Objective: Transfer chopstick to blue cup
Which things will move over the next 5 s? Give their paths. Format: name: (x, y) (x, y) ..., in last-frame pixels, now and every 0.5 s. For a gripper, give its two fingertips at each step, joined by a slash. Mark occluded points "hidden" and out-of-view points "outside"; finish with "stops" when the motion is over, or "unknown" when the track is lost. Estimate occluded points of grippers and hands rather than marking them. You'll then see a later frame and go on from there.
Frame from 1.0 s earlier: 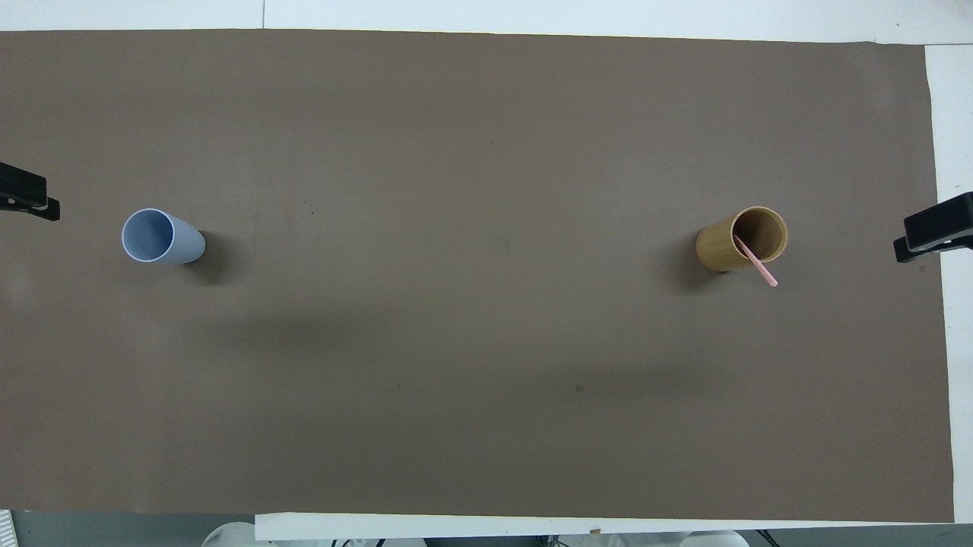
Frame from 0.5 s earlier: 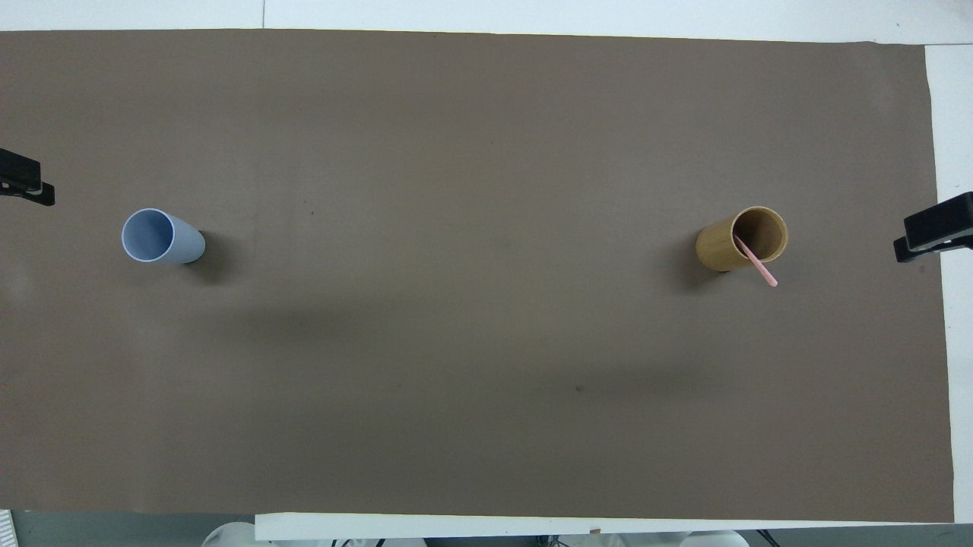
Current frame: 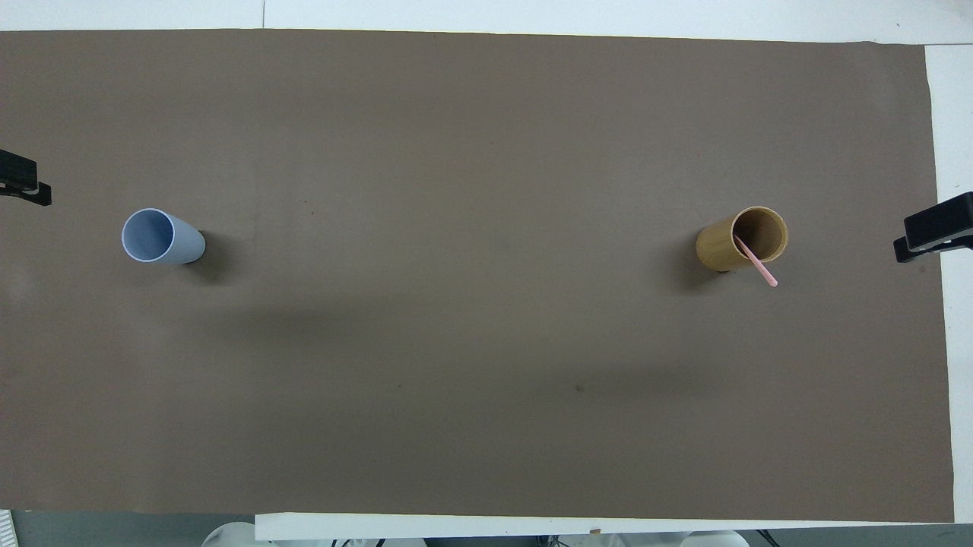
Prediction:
blue cup: (161, 237) (161, 237) (161, 237) (161, 237) (161, 237) (165, 235) (161, 229) (210, 211) (348, 226) (417, 243) (424, 254)
pink chopstick: (751, 255) (751, 255) (751, 255) (751, 255) (751, 255) (755, 258) (761, 260) (793, 251) (755, 247) (685, 250) (671, 236)
robot's left gripper: (40, 196)/outside (66, 202)/outside (106, 227)/(45, 240) (121, 232)/(85, 245) (135, 231)/(101, 242) (125, 238)/(123, 238) (124, 240)/(122, 241) (136, 202)/(134, 202) (330, 227)/(328, 228) (402, 253)/(400, 254) (415, 253)/(397, 263)
robot's right gripper: outside/(902, 252) (932, 245)/(844, 247) (821, 247)/(752, 243) (801, 255)/(740, 242) (786, 272)/(741, 261) (770, 282)/(750, 277) (765, 281)/(760, 280) (811, 283)/(805, 282) (798, 276)/(790, 274) (679, 284)/(671, 280) (668, 262)/(662, 256)

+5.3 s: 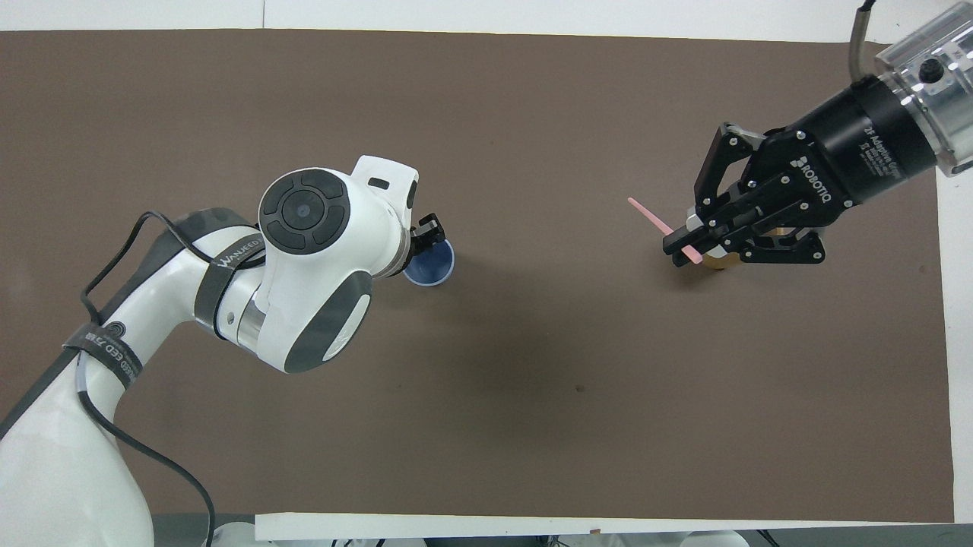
pink chopstick: (664, 229) (598, 221) (462, 212) (399, 257) (407, 282) (414, 273) (425, 248) (426, 231) stops
robot's left gripper: (426, 242)/(386, 264) (335, 198)/(273, 220) (105, 195)/(28, 200) (64, 208)/outside (83, 236)/(5, 245) (80, 235)/(1, 244) (80, 234)/(2, 243) (90, 237)/(11, 244) (89, 266)/(8, 272) (91, 241)/(10, 246) (92, 229)/(11, 234)
robot's right gripper: (667, 257)/(662, 250) (597, 240)/(592, 232) (413, 228)/(410, 220) (364, 281)/(362, 274) (387, 295)/(385, 289) (394, 290)/(392, 283) (426, 250)/(418, 216) (508, 244)/(476, 170) (790, 230)/(714, 201) outside/(914, 227) outside/(909, 242)

